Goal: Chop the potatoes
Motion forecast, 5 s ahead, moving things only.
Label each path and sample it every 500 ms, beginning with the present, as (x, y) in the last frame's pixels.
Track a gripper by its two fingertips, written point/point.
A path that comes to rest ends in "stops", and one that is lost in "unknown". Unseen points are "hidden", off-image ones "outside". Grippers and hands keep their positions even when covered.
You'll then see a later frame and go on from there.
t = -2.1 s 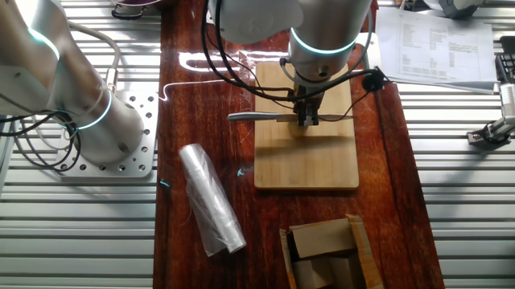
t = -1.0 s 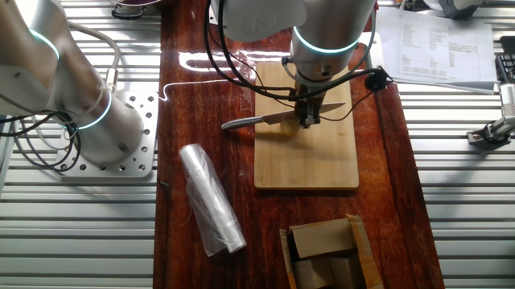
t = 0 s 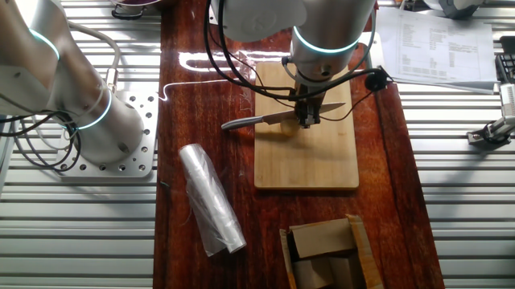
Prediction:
gripper: (302, 118)/(302, 122) (302, 118)/(302, 122) (302, 113)/(303, 120) (300, 103)/(302, 118) (293, 102)/(294, 117) (289, 105)/(290, 118) (289, 109)/(289, 110) (288, 110)/(288, 110) (287, 106)/(288, 114) stops

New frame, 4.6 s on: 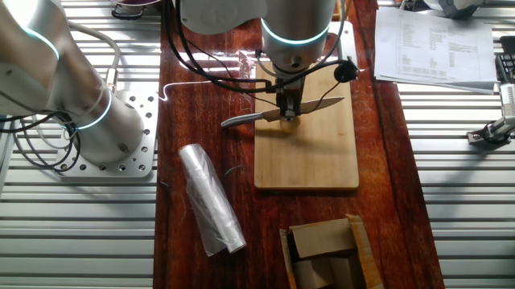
gripper: (286, 108)/(287, 115) (287, 109)/(287, 113) (290, 111)/(290, 111) (292, 111)/(292, 111) (294, 112)/(294, 112) stops

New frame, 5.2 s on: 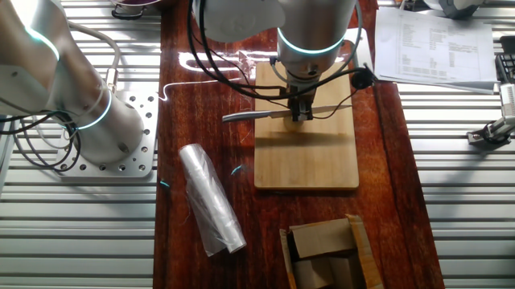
gripper: (297, 114)/(297, 114) (297, 114)/(297, 114) (297, 113)/(298, 118) (296, 108)/(296, 116) (296, 104)/(297, 111) (295, 93)/(296, 101) (296, 93)/(296, 102) (292, 93)/(293, 109) (288, 97)/(289, 111) (289, 102)/(289, 110) (289, 104)/(290, 109)

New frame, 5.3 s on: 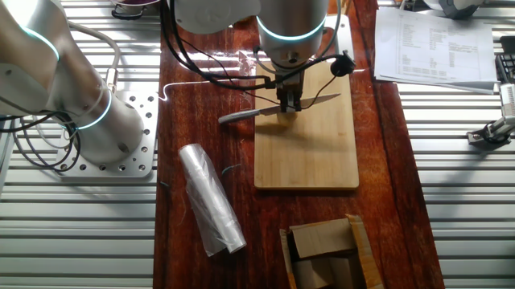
gripper: (288, 106)/(288, 106) (290, 104)/(290, 104) (294, 102)/(294, 103) (295, 104)/(295, 104) (298, 103)/(298, 103) (301, 105)/(301, 105) (301, 106)/(301, 106) (302, 106)/(302, 107) (300, 106)/(300, 106) stops

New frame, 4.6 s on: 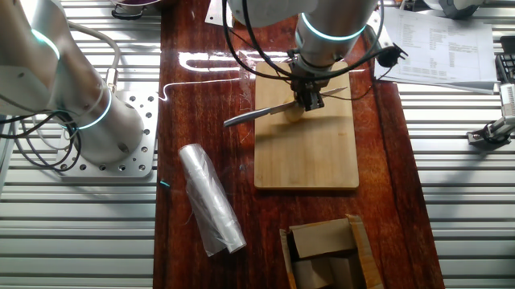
gripper: (299, 105)/(299, 106) (297, 105)/(297, 105) (297, 105)/(298, 105) (297, 105)/(298, 105) (296, 103)/(298, 108) (295, 102)/(298, 109) (295, 102)/(297, 109) (289, 100)/(292, 107) (286, 96)/(289, 103) (283, 94)/(286, 101) (278, 94)/(281, 104)

